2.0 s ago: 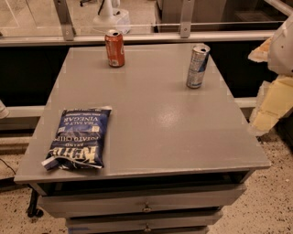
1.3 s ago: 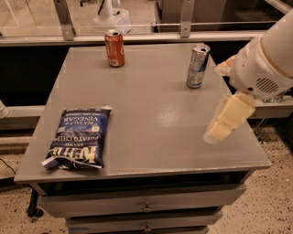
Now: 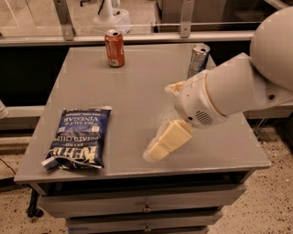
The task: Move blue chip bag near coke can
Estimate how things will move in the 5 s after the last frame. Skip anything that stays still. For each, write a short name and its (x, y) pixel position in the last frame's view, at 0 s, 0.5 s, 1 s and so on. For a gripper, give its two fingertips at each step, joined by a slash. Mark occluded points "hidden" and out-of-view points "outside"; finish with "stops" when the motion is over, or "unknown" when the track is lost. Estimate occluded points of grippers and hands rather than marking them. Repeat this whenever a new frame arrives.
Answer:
blue chip bag: (80, 138) (80, 138) (79, 138) (79, 138) (78, 137) (77, 137) (71, 137) (68, 135) (79, 128) (92, 115) (108, 96)
robot gripper with yellow fingers: (147, 158)/(166, 89) (125, 161)/(145, 94) (111, 166)/(131, 99) (99, 171)/(119, 104) (87, 178)/(109, 108) (76, 182)/(100, 115) (71, 169)/(88, 129) (71, 156)/(78, 141) (76, 144)/(81, 136) (86, 126)/(90, 120) (101, 100)/(104, 95)

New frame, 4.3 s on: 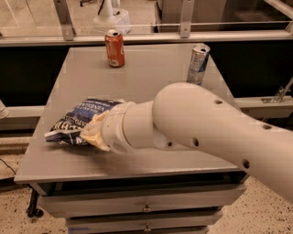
blue chip bag: (87, 122) (103, 102) (115, 88) (124, 79) (128, 74) (133, 69) stops
robot gripper with yellow fingers: (81, 136)/(85, 129) (96, 109)/(100, 103) (108, 92)/(111, 88) (117, 83)/(120, 78) (121, 78)/(124, 74) (125, 73)/(128, 69) (127, 70)/(129, 67) (126, 73)/(132, 63) (121, 81)/(139, 53) (116, 91)/(144, 47) (111, 99)/(145, 48)

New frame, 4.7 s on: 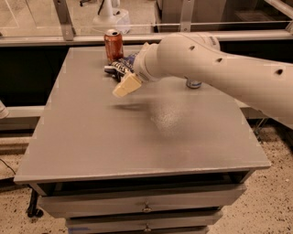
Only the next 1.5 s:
robot gripper with yellow fingers: (115, 94)/(146, 44) (110, 102)/(144, 50) (115, 114)/(148, 58) (126, 128)/(155, 67)

